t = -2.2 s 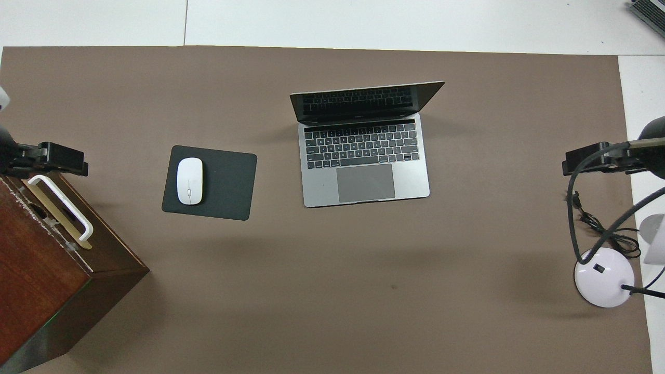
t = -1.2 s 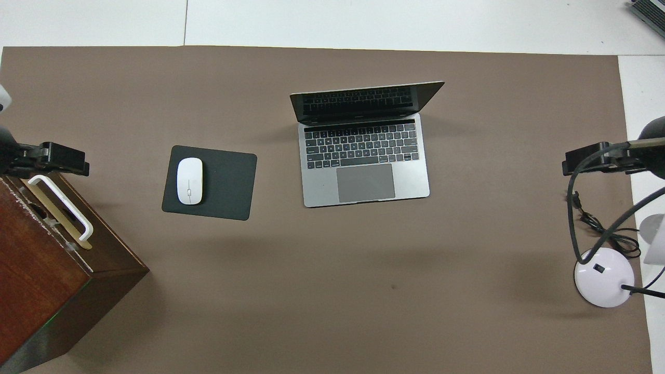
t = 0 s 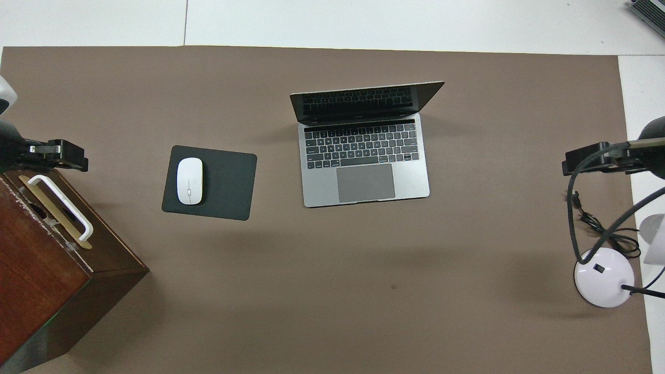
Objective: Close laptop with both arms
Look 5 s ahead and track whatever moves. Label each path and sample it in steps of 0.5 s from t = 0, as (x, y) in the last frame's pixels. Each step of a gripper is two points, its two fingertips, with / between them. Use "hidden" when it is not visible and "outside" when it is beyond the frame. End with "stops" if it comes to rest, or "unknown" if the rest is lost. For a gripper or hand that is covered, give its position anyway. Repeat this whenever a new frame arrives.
robot's left gripper: (81, 163)/(49, 165) (74, 164)/(74, 165) (109, 166)/(109, 166) (139, 177)/(139, 178) (172, 192)/(172, 193) (203, 187)/(203, 187) (239, 187)/(239, 187) (259, 194)/(259, 194) (282, 194)/(283, 194) (301, 194)/(301, 194) (304, 188)/(304, 189)
robot's right gripper: (626, 167)/(567, 168) (626, 167)/(567, 168) (626, 167)/(567, 168) (626, 167)/(567, 168) (626, 167)/(567, 168) (601, 167)/(580, 168) (590, 164)/(590, 164) (572, 146)/(571, 146) (532, 139)/(531, 139) (498, 133)/(498, 133) (470, 124)/(470, 124)

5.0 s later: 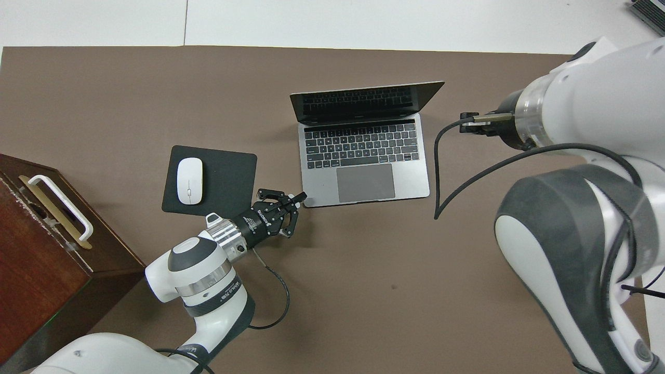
robot's right gripper: (471, 125)/(470, 125) (451, 119)/(451, 119) (435, 114)/(434, 114) (422, 100)/(422, 100) (408, 79)/(408, 79) (392, 67)/(391, 67) (382, 62)/(382, 62) (377, 62)/(376, 62) (378, 62)/(378, 63) (372, 69)/(372, 69) (368, 82)/(367, 82)

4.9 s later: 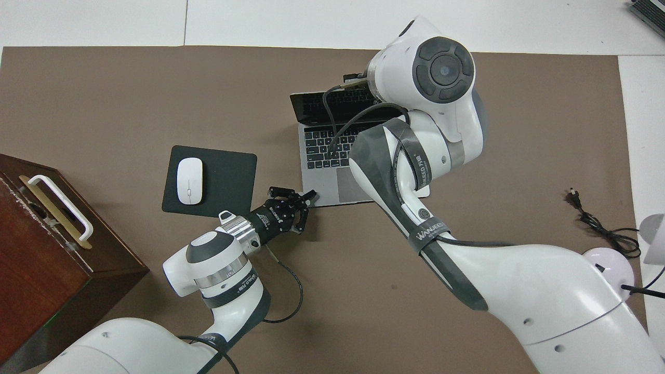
silver laptop: (365, 144) (365, 150) (365, 155) stops
robot's right gripper: (368, 79)/(367, 79) (368, 92)/(367, 92) (366, 101)/(365, 101) (367, 110)/(367, 110) (364, 120)/(363, 120) (364, 125)/(364, 125) (365, 132)/(364, 132) (364, 136)/(363, 136) (363, 145)/(363, 145) (364, 149)/(363, 149) (364, 155)/(364, 155)

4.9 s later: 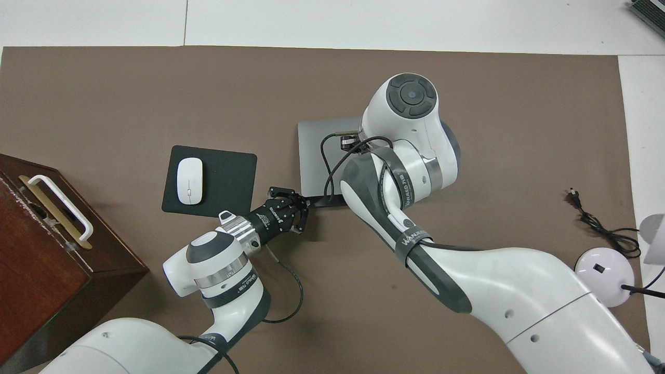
robot's left gripper: (314, 190)/(314, 190) (314, 190)/(314, 190) (314, 190)/(314, 190) (314, 190)/(314, 190) (314, 190)/(314, 190) (314, 190)/(314, 190) (314, 190)/(314, 190) (313, 189)/(313, 190) (307, 188)/(307, 188) (294, 180)/(294, 180) (279, 174)/(279, 174)
robot's right gripper: (364, 154)/(364, 154) (364, 157)/(364, 157) (365, 159)/(364, 159) (365, 160)/(365, 160) (364, 157)/(364, 157) (367, 148)/(367, 148) (373, 138)/(373, 138) (384, 126)/(384, 126) (405, 111)/(405, 111) (433, 107)/(432, 107) (457, 105)/(457, 105)

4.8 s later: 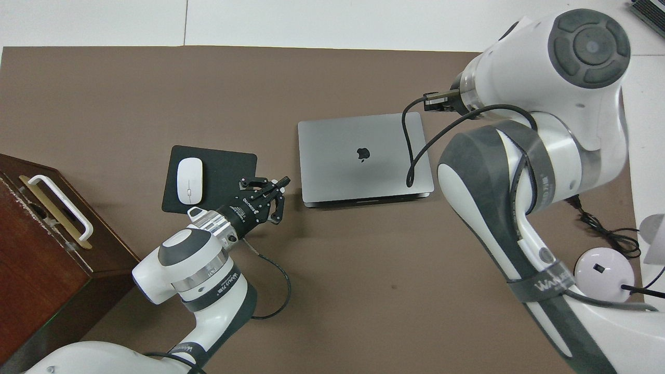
robot's left gripper: (285, 176)/(286, 176) (258, 166)/(258, 166) (221, 134)/(222, 135) (185, 95)/(186, 96) (141, 93)/(141, 94) (118, 114)/(118, 114) (82, 152)/(82, 153) (51, 198)/(51, 198) (44, 234)/(40, 235) (63, 213)/(38, 222) (65, 181)/(13, 202)
robot's right gripper: (449, 105)/(449, 106) (483, 105)/(483, 105) (511, 108)/(510, 108) (542, 112)/(542, 112) (560, 126)/(560, 126) (567, 139)/(567, 139) (595, 148)/(561, 151) (620, 162)/(560, 165) (630, 167)/(570, 168) (631, 174)/(571, 174) (632, 177)/(572, 176)

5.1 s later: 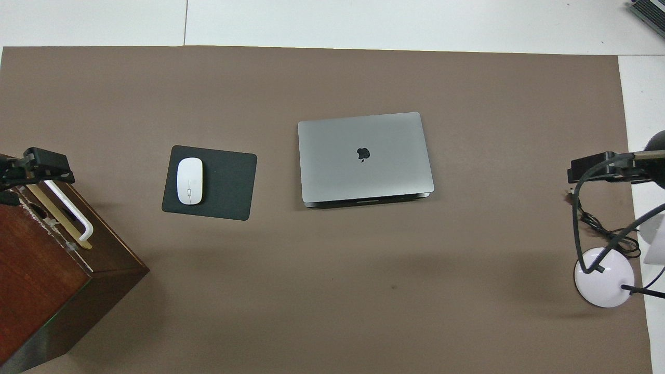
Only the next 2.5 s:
robot's left gripper: (67, 178)/(15, 199) (81, 164)/(28, 183) (82, 172)/(27, 185) (74, 163)/(17, 172) (84, 159)/(26, 167) (82, 159)/(23, 167)

